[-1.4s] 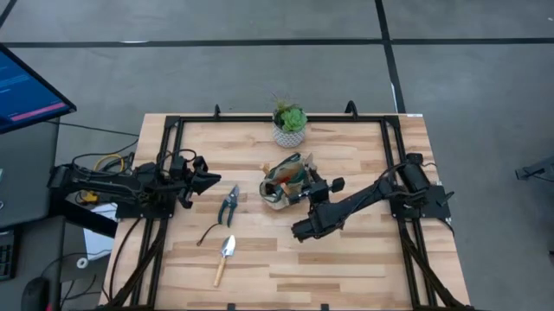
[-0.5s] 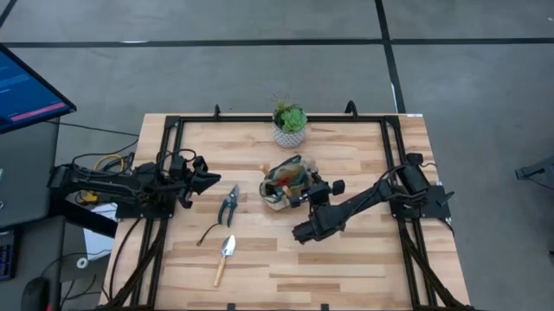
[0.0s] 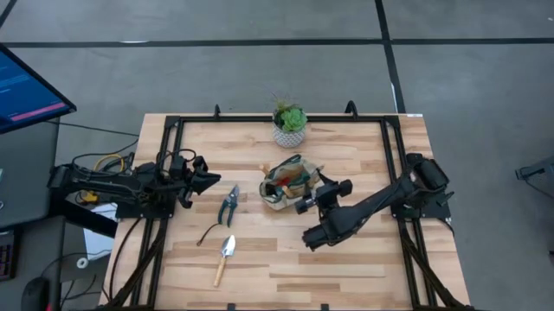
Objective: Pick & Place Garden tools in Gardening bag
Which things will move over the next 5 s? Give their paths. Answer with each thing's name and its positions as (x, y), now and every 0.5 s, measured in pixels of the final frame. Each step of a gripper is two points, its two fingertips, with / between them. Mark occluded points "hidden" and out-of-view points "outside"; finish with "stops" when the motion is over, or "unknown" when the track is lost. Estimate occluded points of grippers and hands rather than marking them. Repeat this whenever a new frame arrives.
robot's right gripper: (304, 178)/(317, 173) (305, 175)/(317, 169) (304, 181)/(312, 177) (306, 180)/(315, 175) (318, 166)/(325, 161) (332, 157)/(333, 157) (331, 156)/(331, 156) (325, 161)/(325, 161) (327, 156)/(327, 156) (318, 166)/(318, 166) (325, 152)/(325, 152)

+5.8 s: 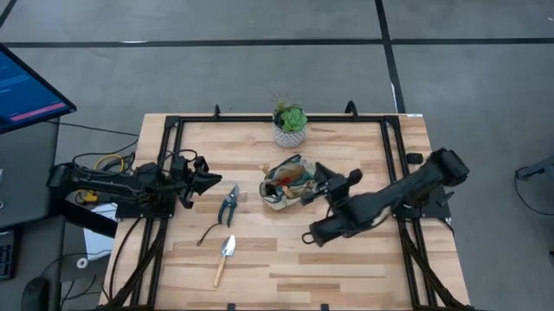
canvas gardening bag: (289, 182) (289, 182) (289, 182) (289, 182) (275, 191) stops
small wooden-handled garden tool: (314, 175) (314, 175) (314, 175) (314, 175) (299, 199) (301, 203) (301, 203) (301, 203) hidden hidden (301, 203)
robot's left gripper: (220, 178)/(220, 179) (220, 178)/(220, 179) (220, 178)/(220, 179) (220, 178)/(220, 179) (220, 178)/(220, 179) (220, 178)/(220, 178) (220, 178)/(220, 178) (214, 172)/(214, 172) (210, 169)/(209, 170) stops
robot's right gripper: (316, 162)/(316, 162) (344, 147)/(344, 147) (330, 165)/(330, 165) (316, 169)/(316, 169) (300, 189)/(300, 189) (319, 178)/(319, 178) (318, 184)/(318, 184) (317, 203)/(317, 203) (271, 222)/(271, 218) (245, 257)/(239, 247) (234, 268)/(228, 258)

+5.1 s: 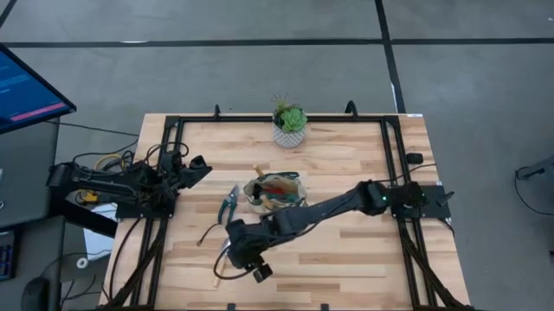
robot's left gripper: (210, 170)/(210, 170) (209, 164)/(209, 164) (208, 162)/(208, 162) (204, 156)/(204, 156) (203, 149)/(203, 150) (219, 171)/(218, 172) (238, 203)/(238, 203) (224, 258)/(224, 258) (215, 271)/(215, 271) (218, 269)/(221, 269) (215, 270)/(220, 272)
robot's right gripper: (237, 268)/(231, 258) (255, 265)/(251, 254) (278, 241)/(274, 229) (307, 215)/(304, 204) (357, 163)/(356, 153) (352, 174)/(352, 166) (352, 182)/(352, 175) (352, 182)/(352, 175) (350, 184)/(349, 176) (344, 189)/(344, 181) (344, 189)/(344, 182)

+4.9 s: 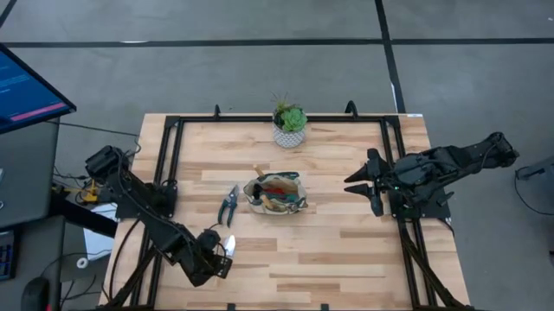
wooden-handled trowel: (224, 260) (224, 260) (226, 260) (232, 231) (238, 203) (247, 182) (252, 189) (240, 183) (232, 168) (222, 171) (229, 183)
robot's left gripper: (218, 269)/(221, 270) (213, 267)/(225, 270) (218, 260)/(229, 264) (221, 262)/(226, 265) (238, 252)/(238, 252) (247, 177)/(247, 177) (259, 194)/(259, 194) (239, 184)/(239, 184) (230, 163)/(230, 163) (223, 172)/(223, 172) (231, 187)/(231, 187)
robot's right gripper: (344, 189)/(344, 182) (344, 189)/(345, 182) (345, 189)/(345, 182) (345, 191)/(345, 184) (345, 191)/(346, 184) (345, 190)/(345, 183) (346, 190)/(346, 184) (346, 190)/(346, 184) (344, 185)/(345, 179) (343, 180)/(345, 174) (339, 177)/(341, 171)

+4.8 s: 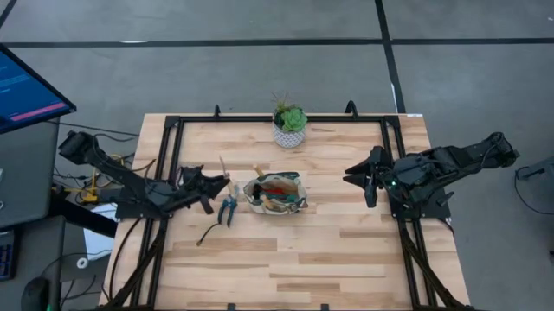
wooden-handled trowel: (228, 177) (230, 193) (230, 189) (231, 187) (235, 189) (239, 190) (239, 190) (238, 189) (239, 184) (243, 183) (245, 187)
robot's left gripper: (228, 179)/(229, 179) (230, 194)/(230, 194) (228, 186)/(228, 186) (232, 187)/(231, 187) (237, 188)/(237, 187) (239, 189)/(239, 189) (239, 189)/(239, 189) (239, 187)/(239, 187) (239, 182)/(239, 181) (244, 182)/(244, 181) (244, 181)/(244, 181)
robot's right gripper: (343, 178)/(345, 172) (316, 182)/(317, 174) (267, 196)/(266, 182) (241, 202)/(238, 190) (243, 208)/(238, 196) (239, 212)/(235, 201) (236, 209)/(235, 204) (238, 207)/(236, 203) (240, 203)/(236, 188) (239, 200)/(236, 190) (238, 199)/(237, 195)

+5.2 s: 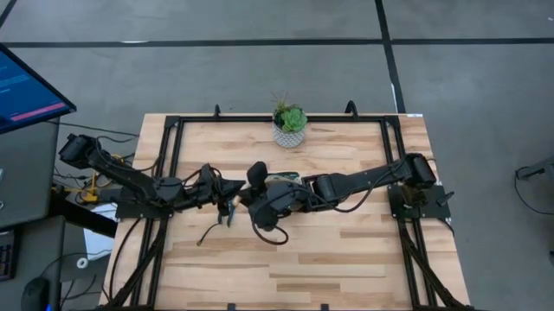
wooden-handled trowel: (246, 188) (251, 193) (282, 180) (281, 153) (286, 150) (287, 150) (283, 161) (284, 163) (282, 167) (281, 170) (280, 172)
robot's left gripper: (245, 182)/(245, 181) (244, 180)/(244, 180) (236, 174)/(236, 174) (216, 172)/(216, 172) (215, 165)/(215, 165) (214, 153)/(214, 152) stops
robot's right gripper: (238, 198)/(237, 195) (240, 202)/(239, 198) (283, 180)/(281, 175) (278, 148)/(275, 145) (284, 149)/(281, 146) (287, 147)/(284, 145) (282, 159)/(279, 157) (284, 159)/(280, 157) (280, 164)/(277, 162) (281, 165)/(277, 163) (279, 168)/(275, 167)

